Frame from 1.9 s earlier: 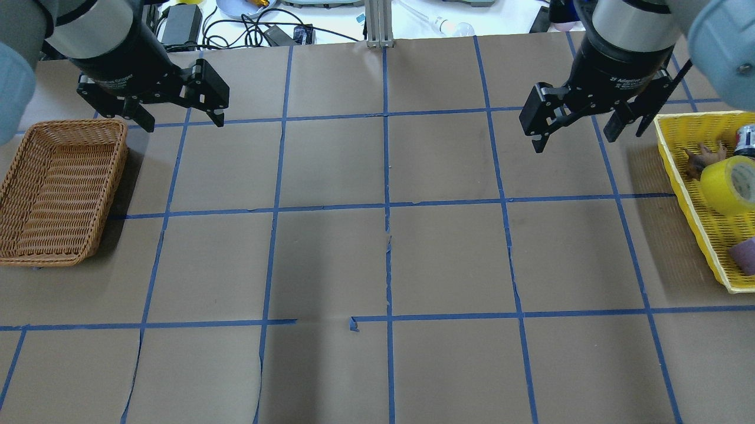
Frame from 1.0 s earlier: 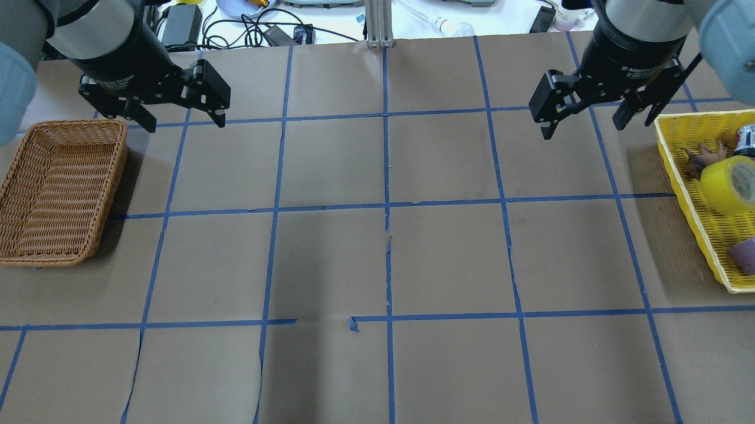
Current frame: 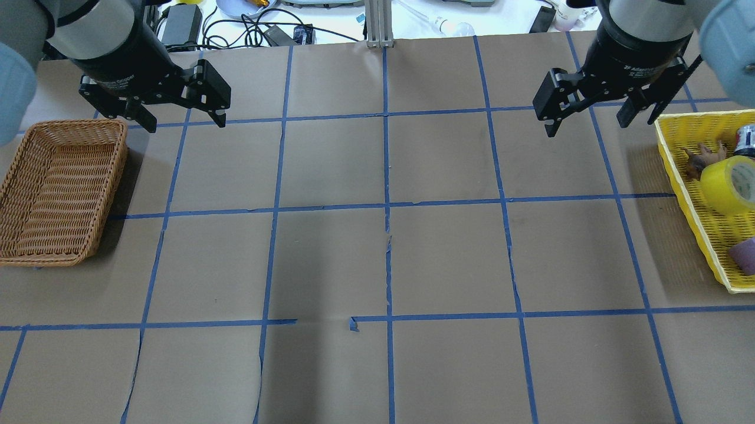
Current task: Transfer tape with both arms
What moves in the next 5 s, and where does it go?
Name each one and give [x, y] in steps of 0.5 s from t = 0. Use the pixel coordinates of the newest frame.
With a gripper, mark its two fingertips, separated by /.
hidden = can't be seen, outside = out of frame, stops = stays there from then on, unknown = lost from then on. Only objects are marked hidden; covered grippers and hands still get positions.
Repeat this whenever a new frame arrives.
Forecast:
yellow tape roll: [731, 185] [731, 185] [731, 185] [731, 185] [731, 185] [731, 185] [731, 185] [730, 186] [719, 168] [706, 146] [581, 138]
robot's right gripper: [552, 131]/[619, 123] [551, 125]/[618, 116] [619, 91]/[689, 90] [710, 93]/outside [741, 124]/outside [726, 148]/outside [713, 164]/[754, 175] [711, 169]/[743, 178] [730, 166]/[740, 169] [720, 135]/[731, 138] [549, 118]/[560, 123]

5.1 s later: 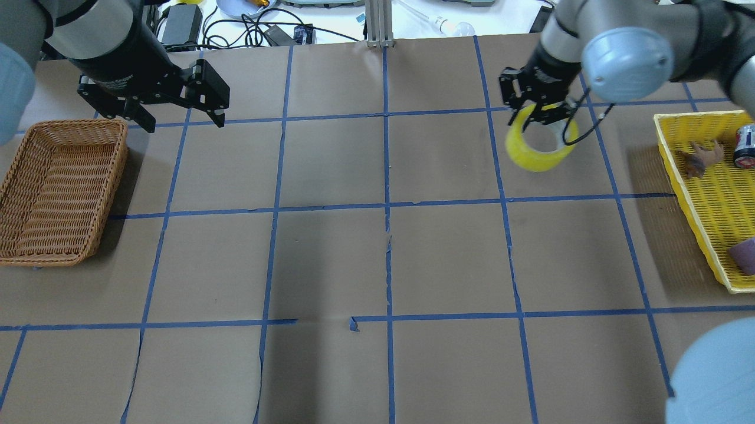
yellow tape roll: [541, 138] [434, 194] [406, 222] [391, 248] [389, 251] stops
robot's left gripper: [157, 128]/[220, 122] [155, 128]/[218, 121] [155, 127]/[218, 122] [154, 128]/[217, 122] [154, 131]/[217, 125] [157, 134]/[220, 127] [186, 147]/[248, 137] [299, 191]/[351, 179] [340, 245]/[387, 237] [346, 252]/[390, 245] [348, 260]/[387, 254]
robot's right gripper: [514, 123]/[524, 128] [408, 175]/[416, 181] [378, 215]/[385, 220] [370, 229]/[377, 235] [365, 243]/[374, 249] [364, 196]/[399, 219] [451, 127]/[497, 146] [507, 118]/[567, 133] [508, 123]/[573, 131] [510, 136]/[575, 138] [513, 138]/[577, 137]

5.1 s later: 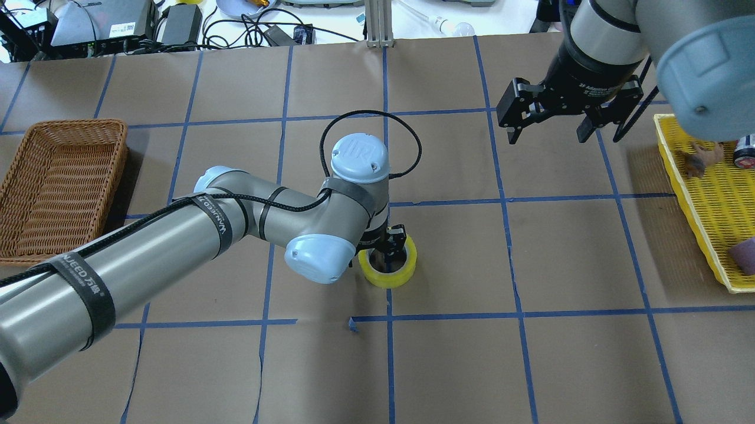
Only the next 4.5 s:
yellow tape roll: [387, 257] [383, 247] [310, 191] [171, 163] [85, 170] [58, 186] [67, 190] stops
robot's left gripper: [349, 261]/[385, 256] [357, 254]/[367, 253] [286, 196]/[297, 194] [147, 163]/[158, 163] [42, 167]/[51, 168] [36, 180]/[44, 182] [38, 165]/[57, 170] [64, 110]/[106, 119] [124, 124]/[177, 120] [155, 143]/[218, 134]
robot's right gripper: [513, 138]/[577, 137] [515, 140]/[578, 136] [523, 141]/[588, 135] [525, 143]/[589, 137] stops

